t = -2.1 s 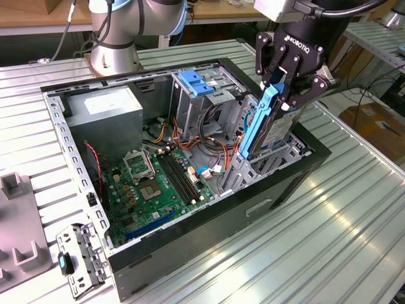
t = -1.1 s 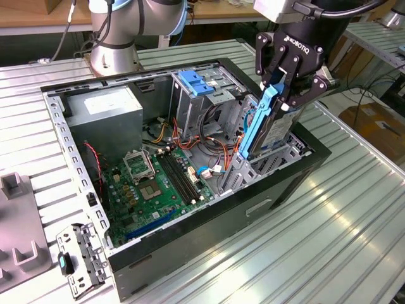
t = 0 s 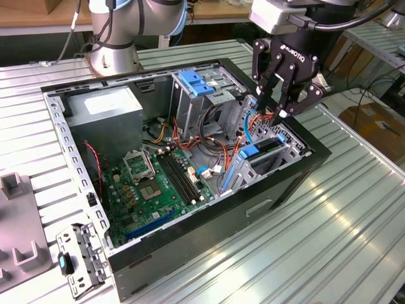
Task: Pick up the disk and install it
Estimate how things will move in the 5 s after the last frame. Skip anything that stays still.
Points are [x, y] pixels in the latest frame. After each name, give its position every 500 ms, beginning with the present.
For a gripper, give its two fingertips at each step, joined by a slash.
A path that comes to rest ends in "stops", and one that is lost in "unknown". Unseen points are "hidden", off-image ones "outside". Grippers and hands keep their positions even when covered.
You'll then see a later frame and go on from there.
gripper: [262, 108]/[275, 122] [260, 116]/[270, 126] [263, 125]/[263, 125] [261, 129]/[261, 129] [259, 133]/[259, 133] [257, 137]/[257, 137] [256, 137]/[256, 137] [256, 137]/[256, 137] [256, 137]/[257, 137] [261, 135]/[262, 135] [265, 133]/[266, 133]

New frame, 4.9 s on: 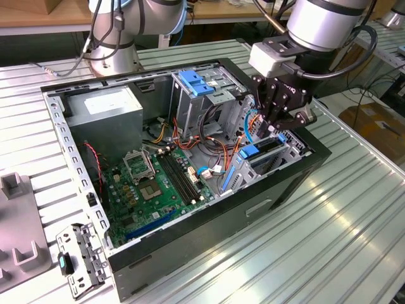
gripper: [265, 133]/[265, 133] [266, 133]/[266, 133] [268, 132]/[269, 132] [270, 131]/[270, 131] [273, 130]/[273, 130] [276, 128]/[276, 129] stops

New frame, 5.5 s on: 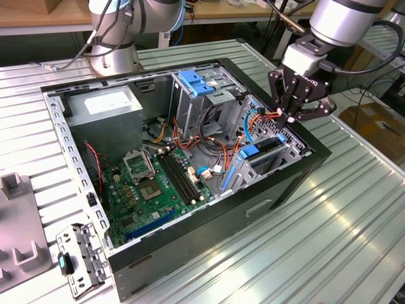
gripper: [282, 124]/[283, 124] [285, 122]/[286, 122] [286, 121]/[286, 121] [287, 119]/[287, 119] [287, 119]/[287, 119] [287, 119]/[287, 119] [287, 118]/[288, 118] [287, 114]/[287, 115] [287, 111]/[287, 111] stops

